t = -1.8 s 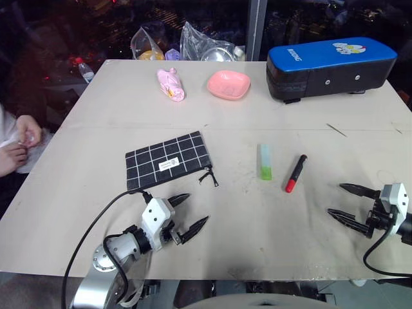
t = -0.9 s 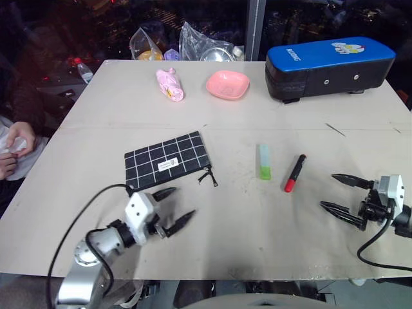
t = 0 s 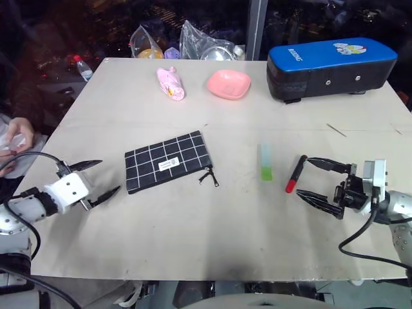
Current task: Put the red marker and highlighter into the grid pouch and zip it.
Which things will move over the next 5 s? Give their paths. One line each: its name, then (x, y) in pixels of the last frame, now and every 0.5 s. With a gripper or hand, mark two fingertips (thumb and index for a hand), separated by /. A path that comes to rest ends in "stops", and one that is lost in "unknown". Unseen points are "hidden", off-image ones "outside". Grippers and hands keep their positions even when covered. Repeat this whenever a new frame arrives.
black grid pouch: (169, 162) (176, 159) (189, 153) (195, 142) (198, 136) (219, 134) (237, 138) (246, 140) stops
left gripper: (102, 161)/(120, 186) (140, 153)/(148, 181) (169, 150)/(173, 179) (183, 151)/(184, 164) (186, 151)/(188, 154) (200, 148)/(201, 150) (213, 151)/(214, 154) (221, 154)/(222, 156) stops
right gripper: (306, 159)/(296, 191) (307, 159)/(295, 191) (308, 160)/(295, 190) (309, 161)/(295, 190) (308, 161)/(293, 189) (306, 152)/(289, 176) (298, 140)/(279, 155) (285, 131)/(277, 136) (274, 130)/(272, 133) (264, 133)/(263, 135) (255, 137)/(254, 140)
human hand on the left: (12, 151)/(17, 154) (12, 151)/(17, 154) (12, 151)/(16, 155) (14, 151)/(19, 155) (15, 151)/(21, 155) (13, 153)/(18, 157) (9, 156)/(14, 159) (7, 157)/(12, 161) stops

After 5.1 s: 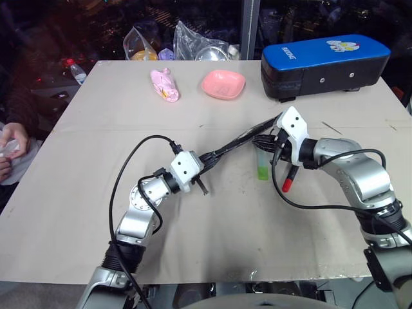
right gripper: (254, 138)/(252, 141) (286, 133)/(274, 147) (285, 124)/(271, 132) (276, 124)/(272, 127) (268, 129)/(266, 131) (257, 133)/(255, 136) (243, 137)/(242, 141) (224, 146)/(224, 149) (259, 115)/(252, 122) (262, 119)/(259, 124) (250, 132)/(250, 142)

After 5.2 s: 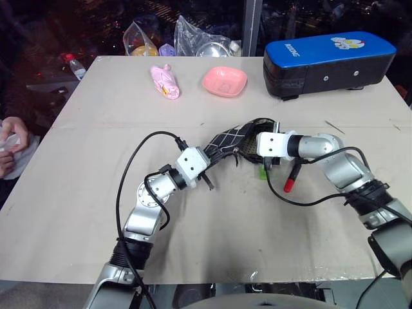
black grid pouch: (242, 140) (242, 134) (240, 127) (239, 120) (252, 125) (262, 131) (261, 131) (259, 132) (256, 133) stops
green highlighter: (262, 162) (265, 158) (269, 153) (272, 149) (275, 141) (272, 136) (266, 137) (264, 138) (261, 140) stops
red and black marker: (293, 173) (293, 173) (293, 173) (293, 173) (293, 173) (293, 173) (293, 172) (294, 172) (295, 172) (323, 153) (341, 127)
left gripper: (225, 148)/(226, 151) (222, 143)/(223, 146) (218, 138)/(219, 141) (214, 132)/(216, 135) (230, 137)/(231, 140) (244, 146)/(245, 148) (242, 145)/(243, 147) (234, 141)/(236, 144) (227, 137)/(228, 140) stops
right gripper: (243, 136)/(245, 151) (257, 140)/(256, 154) (268, 147)/(265, 157) (279, 153)/(274, 161) (282, 141)/(278, 153) (277, 129)/(276, 144) (278, 138)/(273, 150) (288, 155)/(277, 163) (299, 172)/(280, 175) (325, 156)/(312, 161) (349, 131)/(342, 139)
human hand on the left: (8, 151)/(14, 155) (9, 149)/(14, 154) (10, 149)/(15, 154) (10, 148)/(15, 154) outside outside outside outside (20, 140)/(26, 147) (19, 139)/(25, 146) (12, 145)/(17, 150)
human hand on the right: (3, 139)/(10, 151) (4, 138)/(11, 150) (4, 137)/(11, 149) (4, 136)/(12, 149) (3, 142)/(8, 154) (1, 148)/(3, 163) (3, 144)/(7, 158) (8, 137)/(14, 149) (12, 129)/(21, 140) (11, 133)/(20, 138) (4, 141)/(13, 143)

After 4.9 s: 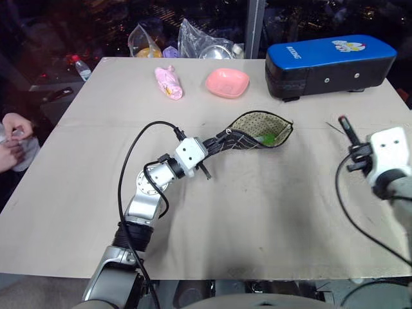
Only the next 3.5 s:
black grid pouch: (254, 133) (257, 133) (261, 135) (266, 132) (269, 135) (267, 131) (270, 131) (270, 135)
green highlighter: (259, 140) hidden hidden hidden (270, 138) hidden hidden hidden
red and black marker: (351, 135) (302, 132) (252, 139) (254, 137) (259, 140) hidden hidden hidden
left gripper: (224, 138)/(225, 141) (230, 139)/(231, 141) (238, 140)/(239, 143) (240, 140)/(241, 143) (242, 140)/(243, 143) (242, 141)/(243, 144) (242, 142)/(243, 144) (243, 144)/(245, 147)
right gripper: (356, 141)/(350, 146) (305, 132)/(302, 140) (251, 134)/(252, 142) (270, 116)/(265, 141) (259, 147)/(245, 160) (241, 140)/(239, 144) (252, 135)/(250, 138) (313, 122)/(310, 126)
human hand on the left: (16, 141)/(22, 147) outside outside outside outside (6, 150)/(12, 156) (11, 143)/(16, 149) (8, 147)/(13, 153)
human hand on the right: (8, 137)/(18, 138) (2, 148)/(8, 154) (0, 158)/(2, 168) (0, 155)/(2, 165) (0, 153)/(3, 162) (1, 147)/(8, 149) (6, 140)/(12, 142) (2, 142)/(7, 145)

